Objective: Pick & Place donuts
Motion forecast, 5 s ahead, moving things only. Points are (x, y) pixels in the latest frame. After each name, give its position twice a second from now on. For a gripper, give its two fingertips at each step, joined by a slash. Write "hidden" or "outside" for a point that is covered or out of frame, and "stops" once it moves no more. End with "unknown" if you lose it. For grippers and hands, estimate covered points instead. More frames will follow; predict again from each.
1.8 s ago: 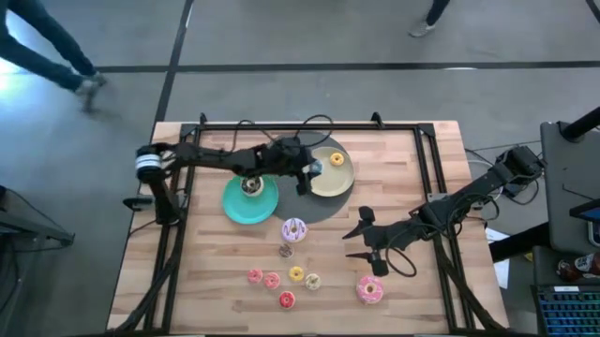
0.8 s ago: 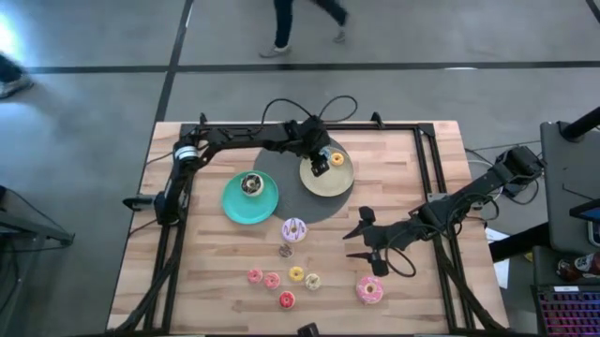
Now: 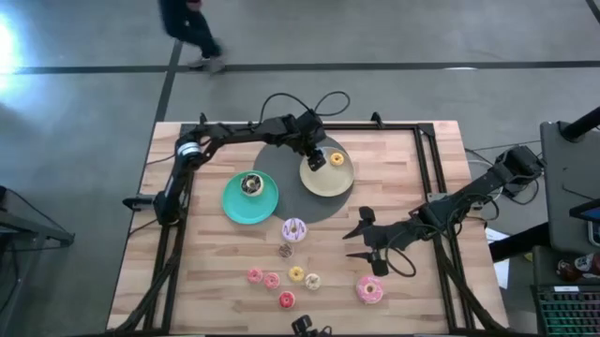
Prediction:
robot's left gripper: (315, 149)/(320, 156) (313, 151)/(318, 159) (313, 152)/(318, 161) (308, 152)/(314, 163) (302, 161)/(306, 175) (278, 191)/(280, 208) (266, 208)/(268, 225) (261, 215)/(263, 232) (258, 224)/(260, 240) (264, 239)/(265, 255) (264, 256)/(264, 273)
robot's right gripper: (346, 255)/(343, 239) (346, 255)/(343, 239) (346, 255)/(343, 239) (346, 255)/(343, 239) (346, 255)/(344, 240) (346, 255)/(343, 240) (342, 257)/(338, 241) (330, 265)/(326, 249) (326, 261)/(323, 246) (331, 265)/(328, 249) (328, 273)/(325, 258)

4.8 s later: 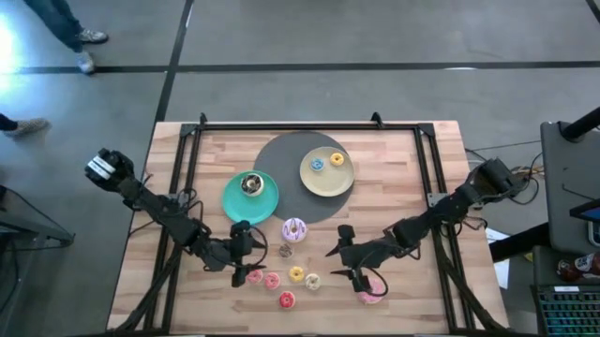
small white donut: (312, 281) (312, 281) (312, 281) (312, 281) (312, 281) (312, 281) (312, 282) (313, 283) (313, 283) (316, 268) (319, 225)
robot's left gripper: (266, 249)/(266, 266) (263, 266)/(262, 283) stops
robot's right gripper: (329, 272)/(326, 257) (328, 274)/(324, 259) (320, 291)/(314, 276) (313, 298)/(306, 277) (313, 295)/(307, 274) (315, 295)/(309, 274) (315, 294)/(310, 274) (315, 291)/(311, 276) (314, 289)/(310, 278) (318, 274)/(315, 262) (321, 231)/(320, 219)

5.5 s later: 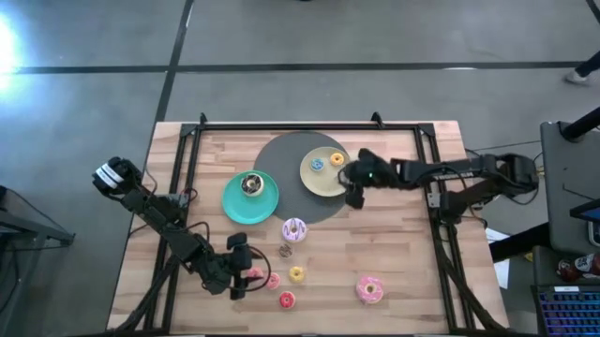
small white donut: (344, 176) (345, 162) (344, 165) (345, 167) (345, 169) stops
robot's left gripper: (262, 259)/(263, 276) (263, 258)/(264, 275) (263, 258)/(264, 275) (263, 257)/(264, 274) (263, 257)/(264, 274) (263, 256)/(265, 272) (264, 254)/(266, 271) (265, 252)/(267, 268) (270, 251)/(272, 268) stops
robot's right gripper: (339, 183)/(342, 173) (339, 178)/(342, 169) (339, 175)/(343, 166) (342, 175)/(349, 162) (339, 174)/(345, 159) (348, 228)/(349, 210) (361, 262)/(361, 243) (371, 289)/(370, 271) (375, 302)/(375, 283) (384, 306)/(385, 289) (377, 303)/(378, 287)

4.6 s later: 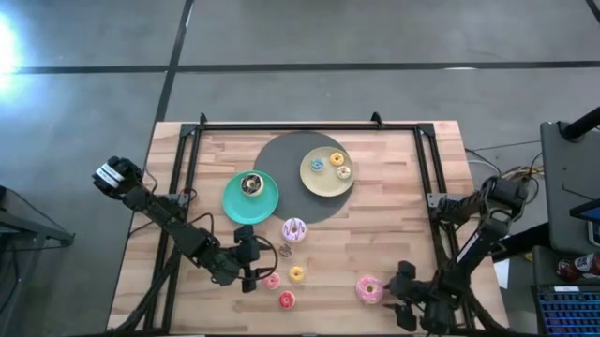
robot's right gripper: (383, 305)/(384, 289) (375, 302)/(377, 285) (372, 295)/(374, 278) (365, 289)/(366, 272) (361, 293)/(362, 272) (359, 297)/(360, 272) (359, 299)/(359, 274) (360, 288)/(363, 264) (359, 287)/(362, 263) (358, 284)/(359, 267) (359, 282)/(359, 270)

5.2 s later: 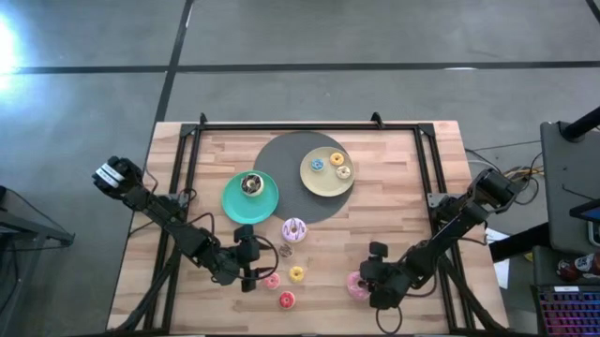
large pink sprinkled donut: (360, 285) (354, 279) (347, 274) (327, 250) (303, 223) (287, 212) (272, 205) (263, 202) stops
robot's left gripper: (271, 249)/(273, 266) (271, 249)/(273, 266) (271, 250)/(273, 267) (261, 250)/(263, 268) (248, 248)/(251, 267) (247, 248)/(250, 266) (244, 246)/(248, 263) (243, 244)/(247, 261) (243, 244)/(247, 261) (245, 240)/(250, 257) (262, 234)/(265, 251)
robot's right gripper: (359, 281)/(359, 271) (357, 280)/(357, 274) (348, 271)/(348, 266) (326, 247)/(326, 242) (302, 215)/(302, 210) (278, 204)/(278, 200) (264, 198)/(264, 193) (265, 199)/(266, 192) (262, 197)/(263, 186) (279, 207)/(278, 195) (315, 217)/(313, 204)

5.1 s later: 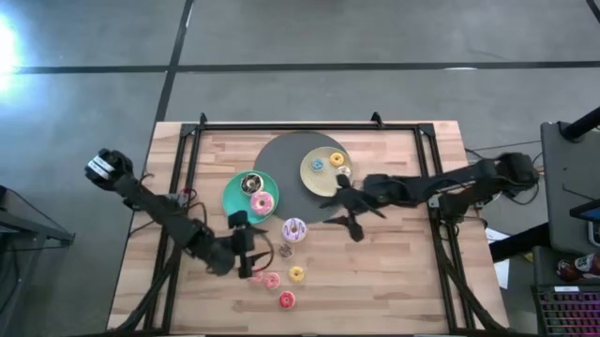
large purple striped donut: (293, 229) (293, 229) (293, 229) (293, 229) (293, 229) (293, 229) (293, 229) (293, 228) (290, 223) (271, 211) (248, 204)
robot's left gripper: (267, 232)/(270, 250) (286, 230)/(286, 246) (296, 231)/(298, 247) (295, 228)/(299, 243) (295, 230)/(298, 243) (296, 230)/(299, 243) (296, 229)/(299, 241) (296, 231)/(298, 239) (297, 227)/(298, 235) (271, 212)/(273, 220) (246, 206)/(250, 213)
robot's right gripper: (322, 221)/(320, 208) (342, 231)/(340, 218) stops

